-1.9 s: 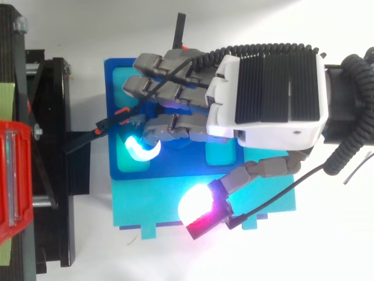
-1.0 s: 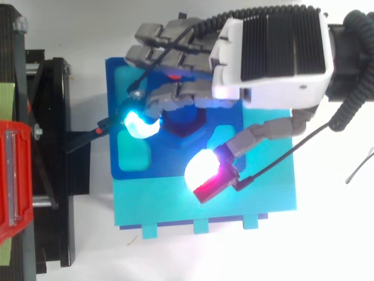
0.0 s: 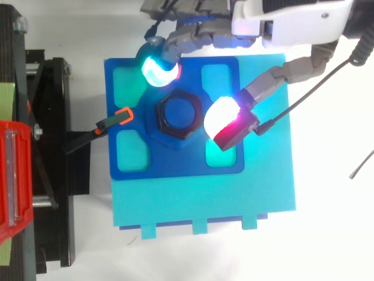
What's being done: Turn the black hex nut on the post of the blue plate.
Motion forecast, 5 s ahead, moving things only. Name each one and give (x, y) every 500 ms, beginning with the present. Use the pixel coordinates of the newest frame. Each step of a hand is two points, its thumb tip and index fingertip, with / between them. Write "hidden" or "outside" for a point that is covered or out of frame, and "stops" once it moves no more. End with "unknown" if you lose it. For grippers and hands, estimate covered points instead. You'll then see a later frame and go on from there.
robot hand: (219, 124)/(160, 76) (203, 152)/(142, 100) (187, 180)/(124, 123) (191, 177)/(131, 122) (194, 173)/(137, 120) (200, 160)/(146, 108) (210, 131)/(156, 81) (218, 102)/(162, 56) (205, 151)/(149, 97) (192, 210)/(139, 150) (196, 197)/(142, 142)

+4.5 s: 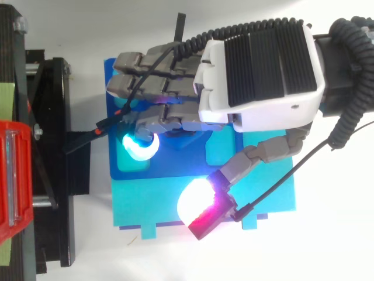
robot hand: (192, 210)/(139, 150) (196, 197)/(142, 142) (199, 185)/(144, 134) (205, 163)/(149, 114) (212, 139)/(155, 90) (214, 125)/(155, 74) (190, 176)/(130, 118) (178, 211)/(121, 153) (181, 210)/(129, 155) (187, 201)/(138, 148) (189, 191)/(140, 142)

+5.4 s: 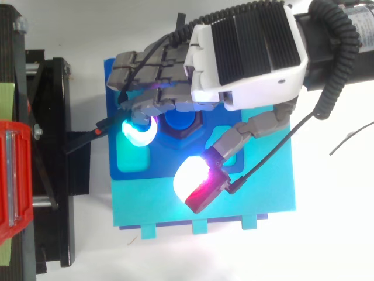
robot hand: (188, 186)/(138, 135) (189, 175)/(137, 126) (196, 158)/(141, 113) (207, 138)/(148, 97) (215, 118)/(156, 80) (203, 134)/(141, 91) (199, 152)/(141, 108) (196, 169)/(142, 125) (196, 173)/(142, 129) (202, 155)/(142, 113) (209, 137)/(146, 99)

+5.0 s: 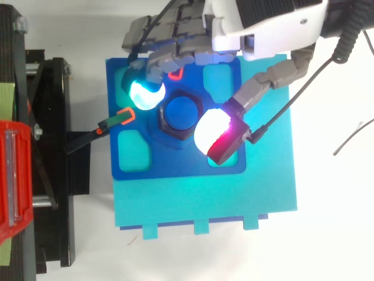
robot hand: (209, 137)/(146, 99) (221, 119)/(158, 84) (219, 125)/(156, 89) (209, 146)/(149, 107) (199, 167)/(143, 125) (198, 168)/(141, 125) (202, 155)/(143, 115) (209, 140)/(147, 102) (214, 130)/(150, 93) (211, 137)/(145, 99) (201, 160)/(139, 118)

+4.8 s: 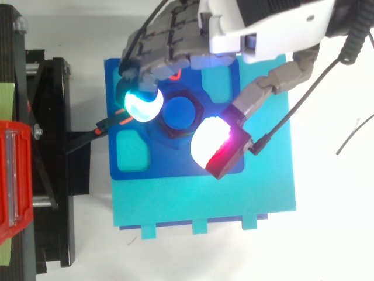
robot hand: (207, 149)/(143, 109) (193, 176)/(132, 131) (190, 179)/(133, 137) (191, 176)/(136, 135) (193, 171)/(139, 131) (200, 159)/(141, 121) (209, 138)/(146, 102) (216, 124)/(153, 91) (208, 135)/(144, 99) (200, 146)/(136, 108) (192, 157)/(128, 116)

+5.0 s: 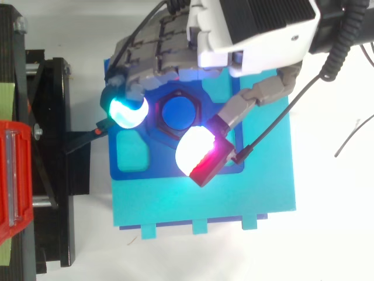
robot hand: (192, 157)/(128, 116) (188, 173)/(127, 130) (189, 178)/(128, 134) (191, 179)/(128, 135) (199, 174)/(130, 134) (204, 166)/(134, 132) (205, 159)/(138, 129) (206, 153)/(141, 126) (206, 149)/(141, 123) (206, 146)/(141, 120) (206, 144)/(141, 118)

